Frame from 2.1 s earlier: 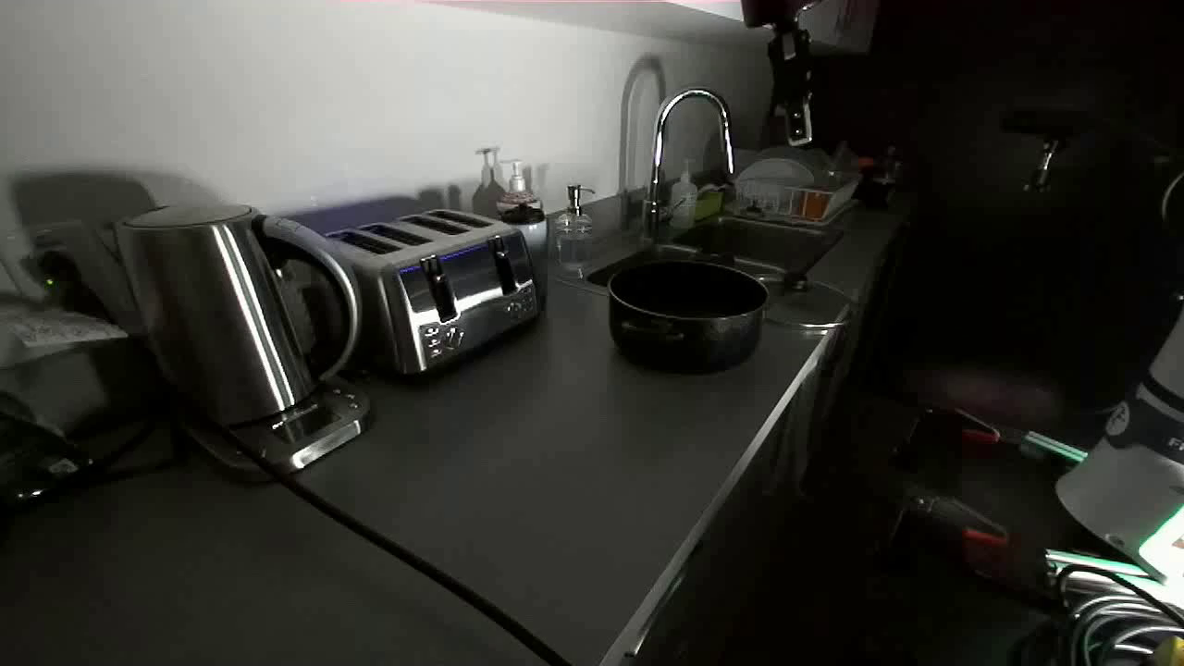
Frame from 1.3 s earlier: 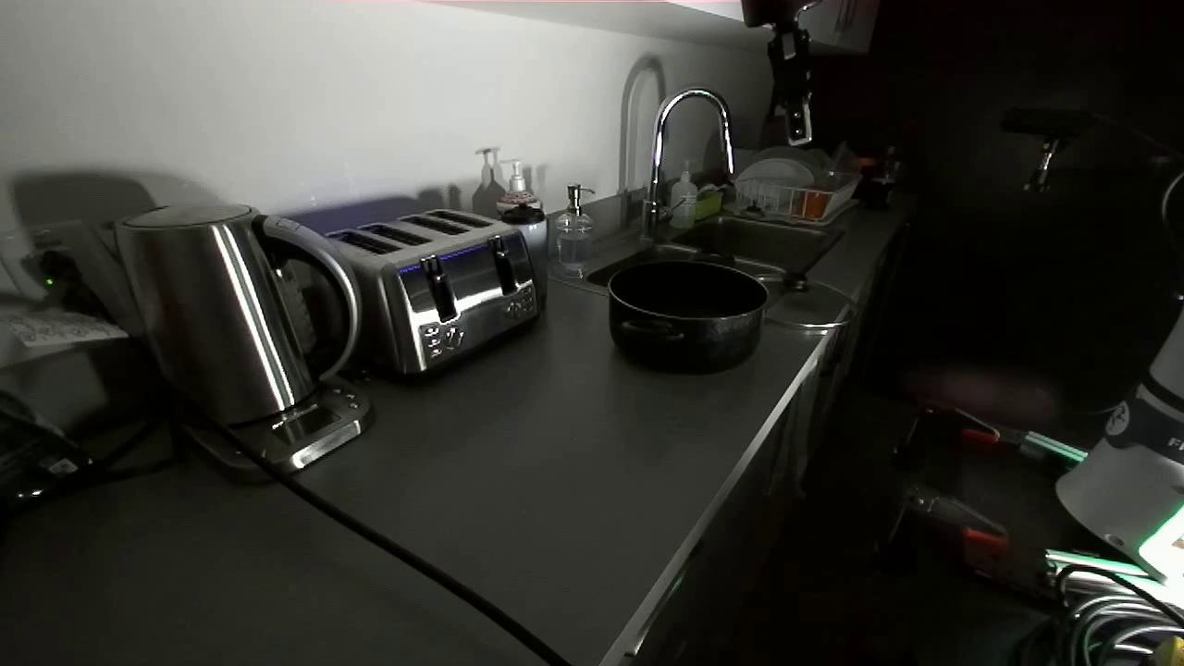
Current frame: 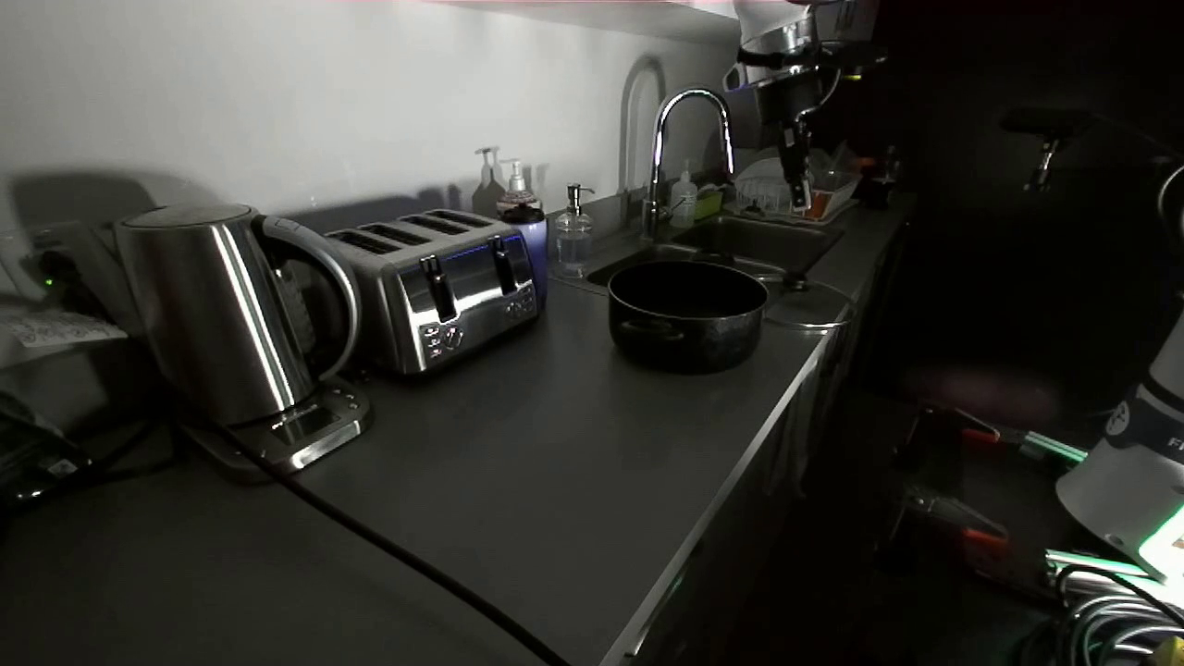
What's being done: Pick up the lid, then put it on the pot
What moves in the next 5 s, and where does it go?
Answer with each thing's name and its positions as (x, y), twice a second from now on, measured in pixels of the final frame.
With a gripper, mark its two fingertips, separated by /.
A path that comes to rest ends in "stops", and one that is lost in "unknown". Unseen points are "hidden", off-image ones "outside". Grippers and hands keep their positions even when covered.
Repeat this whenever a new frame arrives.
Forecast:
gripper: (803, 197)/(800, 211) (806, 230)/(794, 239) (799, 249)/(777, 254) (805, 256)/(780, 260) (821, 261)/(792, 265) (837, 264)/(804, 268) (843, 270)/(807, 274) (832, 272)/(796, 277) (820, 273)/(784, 279) (811, 279)/(784, 284) (805, 282)/(787, 285)

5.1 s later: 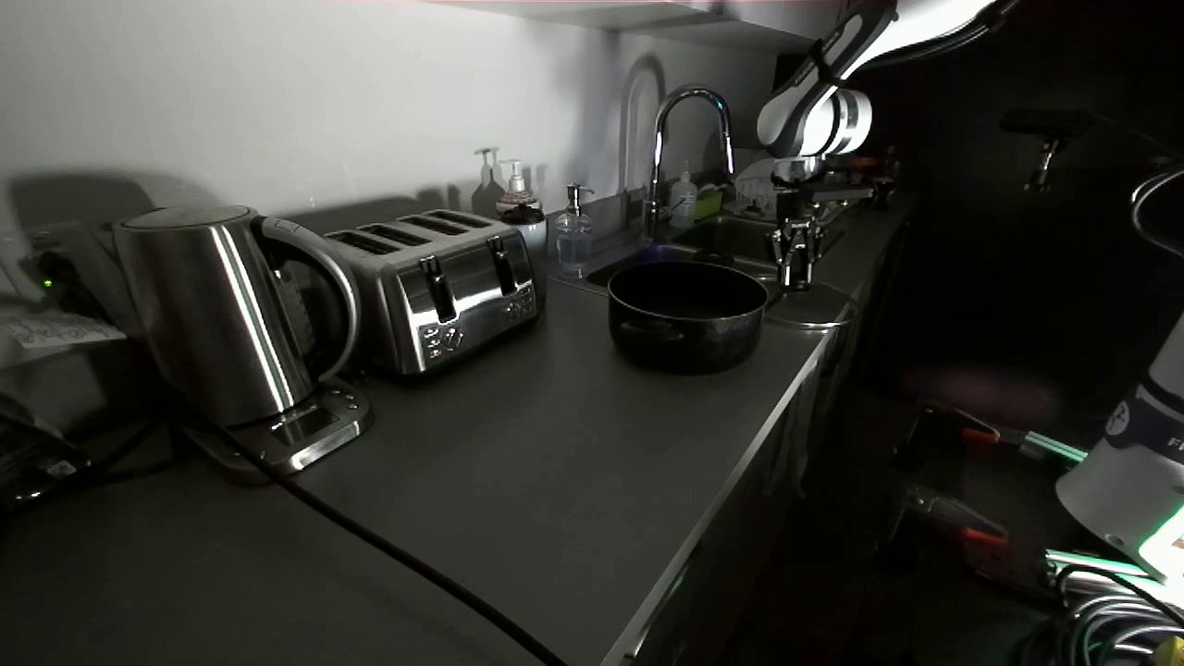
glass pot lid: (794, 303) (794, 290) (804, 274) (821, 271) (816, 259) (782, 252) (742, 254) (711, 264) (684, 276) stops
gripper: (805, 282)/(787, 285) (804, 270)/(786, 273) (813, 255)/(797, 258) (833, 252)/(820, 256) (825, 238)/(815, 243) (790, 229)/(783, 235) (749, 228)/(743, 235) (710, 245)/(704, 252) (687, 252)/(680, 259) stops

